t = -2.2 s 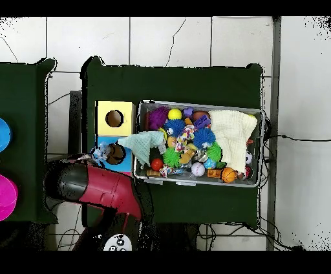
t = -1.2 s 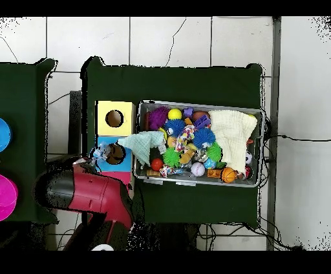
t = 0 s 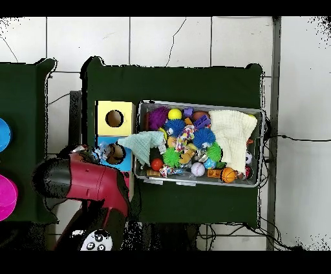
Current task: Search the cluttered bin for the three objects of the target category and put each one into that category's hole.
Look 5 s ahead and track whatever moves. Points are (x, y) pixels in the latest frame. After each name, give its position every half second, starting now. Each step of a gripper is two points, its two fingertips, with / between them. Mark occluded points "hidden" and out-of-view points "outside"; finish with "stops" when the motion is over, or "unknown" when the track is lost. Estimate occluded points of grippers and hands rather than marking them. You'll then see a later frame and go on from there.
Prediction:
blue patterned wrapped candy: (103, 151) (105, 151) (111, 152) (121, 150) (133, 148) (143, 146) (149, 145) (143, 147) (131, 149) (121, 150) (117, 150)
gripper: (93, 150)/(101, 159) (99, 148)/(106, 156) (111, 146)/(117, 155) (126, 141)/(133, 150) (137, 133)/(144, 142) (139, 129)/(147, 138) (148, 122)/(156, 131) (144, 129)/(151, 138) (129, 140)/(137, 149) (124, 138)/(124, 138) (115, 138)/(115, 138)

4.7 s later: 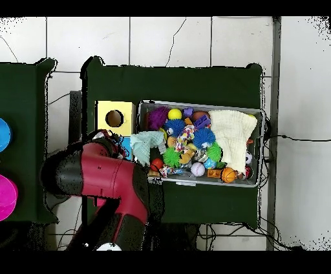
gripper: (120, 137)/(120, 137) (114, 140)/(114, 140) (114, 143)/(114, 143) (117, 141)/(117, 141) (122, 141)/(122, 141) (126, 147)/(126, 147) (126, 149)/(126, 149) (122, 151)/(122, 151) (127, 158)/(127, 158) (145, 151)/(145, 151) (165, 148)/(165, 148)

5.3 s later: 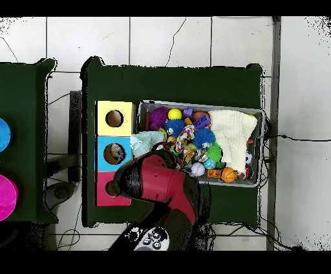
gripper: (177, 147)/(181, 150) (192, 151)/(199, 161) (186, 155)/(192, 163) (173, 157)/(179, 165) (175, 157)/(181, 165) (179, 157)/(186, 164) (182, 159)/(189, 166) (183, 160)/(190, 167) (180, 164)/(186, 171) (177, 163)/(184, 170) (176, 163)/(182, 169)

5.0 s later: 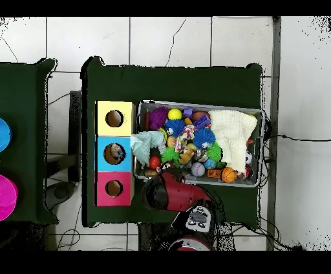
tan wooden toy: (187, 157) (186, 157) (186, 157) (186, 156) (185, 155) (184, 153) (183, 152) stops
gripper: (176, 163)/(182, 169) (169, 164)/(176, 170) (167, 169)/(175, 175) (170, 170)/(177, 177) (175, 168)/(182, 175) (177, 167)/(184, 173) (182, 168)/(185, 171) (180, 169)/(183, 171) (173, 171)/(174, 172) (173, 171)/(173, 171) (178, 170)/(178, 170)

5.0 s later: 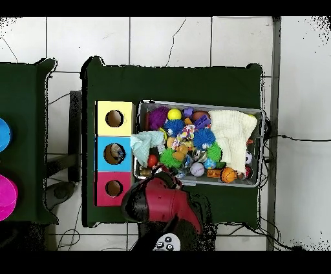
gripper: (178, 170)/(178, 170) (178, 164)/(186, 172) (181, 163)/(189, 170) (177, 161)/(185, 168) (177, 164)/(184, 171) (177, 169)/(184, 175) (179, 170)/(186, 176) (182, 171)/(187, 175) (185, 172)/(187, 173) (182, 168)/(183, 169) (174, 163)/(174, 163)

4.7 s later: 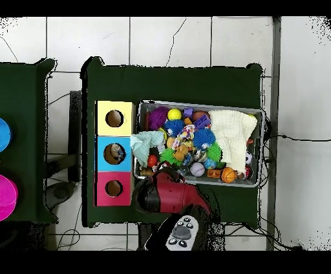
gripper: (179, 166)/(179, 166) (173, 162)/(173, 162) (171, 161)/(179, 168) (174, 166)/(182, 172) (176, 172)/(183, 178) (177, 171)/(184, 178) (177, 171)/(184, 177) (179, 169)/(186, 175) (183, 169)/(190, 175) (183, 171)/(186, 173) (179, 173)/(182, 176)

